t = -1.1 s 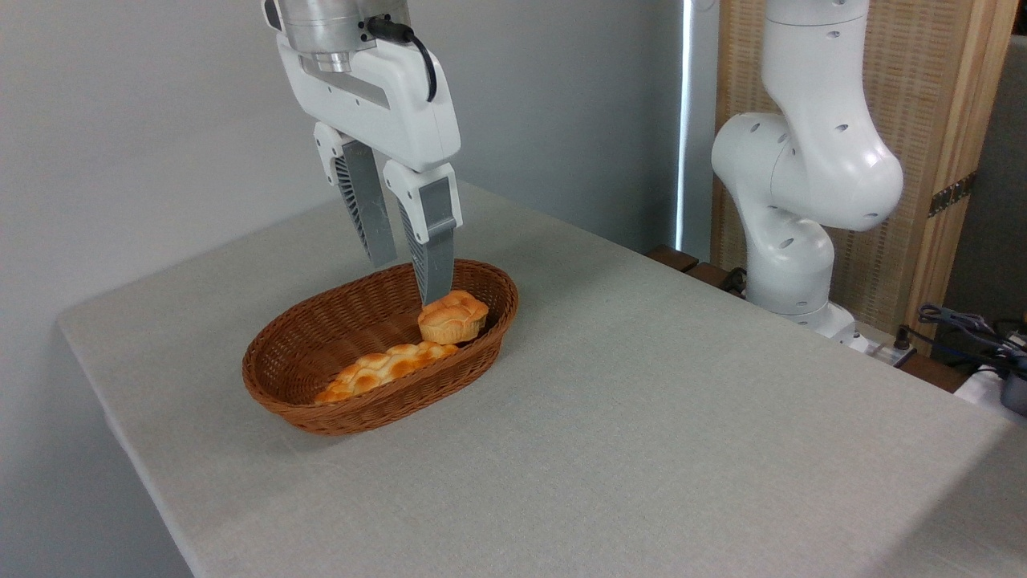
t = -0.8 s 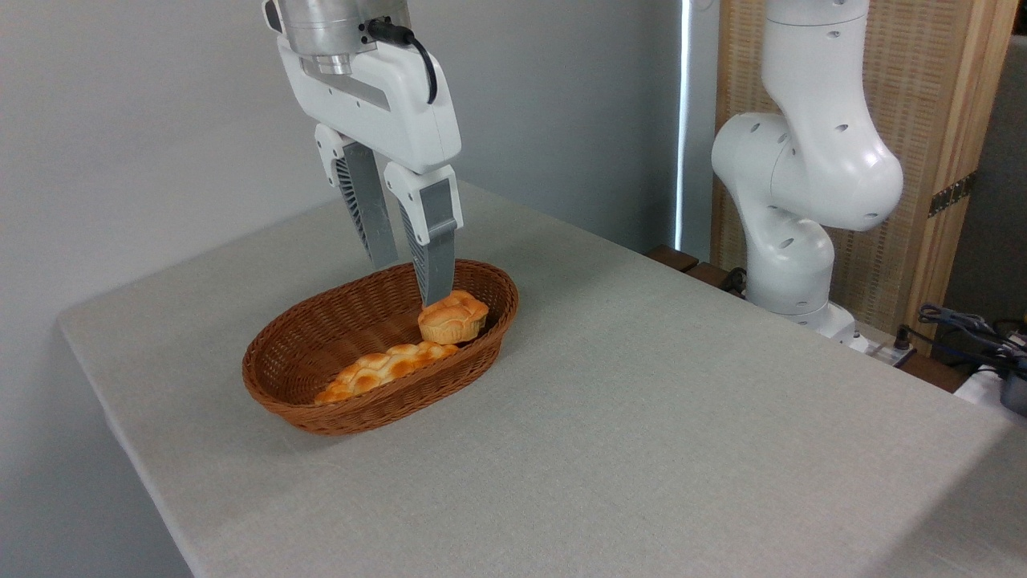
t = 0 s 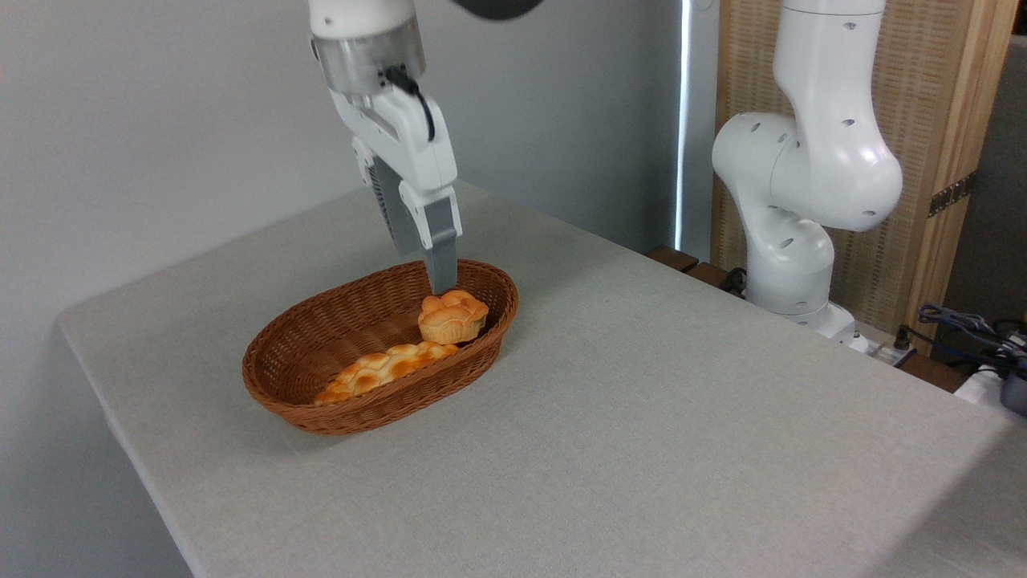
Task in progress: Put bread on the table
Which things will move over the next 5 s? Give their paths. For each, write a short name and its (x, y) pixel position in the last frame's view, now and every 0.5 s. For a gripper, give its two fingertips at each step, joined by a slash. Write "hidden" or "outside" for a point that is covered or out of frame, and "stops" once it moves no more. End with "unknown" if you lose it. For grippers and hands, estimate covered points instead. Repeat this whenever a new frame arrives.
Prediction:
round orange bread bun: (452, 318) (452, 318) (452, 318) (452, 320) (447, 316) (422, 300) (398, 314) (381, 447) (374, 488) (369, 506) (369, 506)
white robot gripper with grey fingers: (408, 254)/(440, 294) (423, 291)/(449, 326) (440, 306)/(466, 338) (443, 311)/(467, 340) (440, 309)/(462, 335) (415, 290)/(436, 316) (391, 301)/(412, 327) (374, 431)/(395, 460) (367, 460)/(390, 494) (363, 464)/(388, 504) (354, 354)/(398, 397)

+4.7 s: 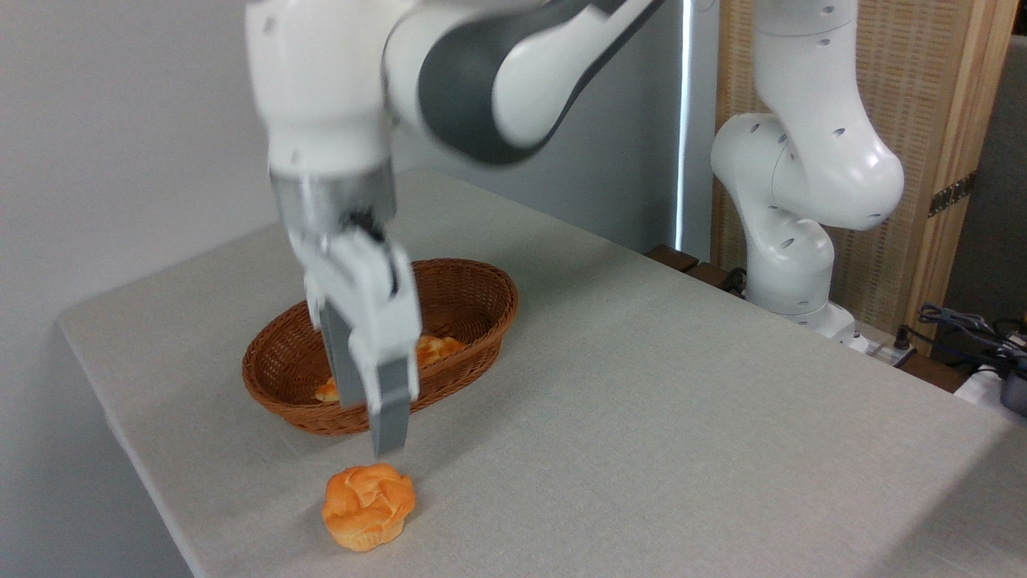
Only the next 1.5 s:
white robot gripper with grey fingers: (351, 408)/(387, 456) (356, 318)/(405, 359) (370, 281)/(427, 318) (374, 279)/(430, 318)

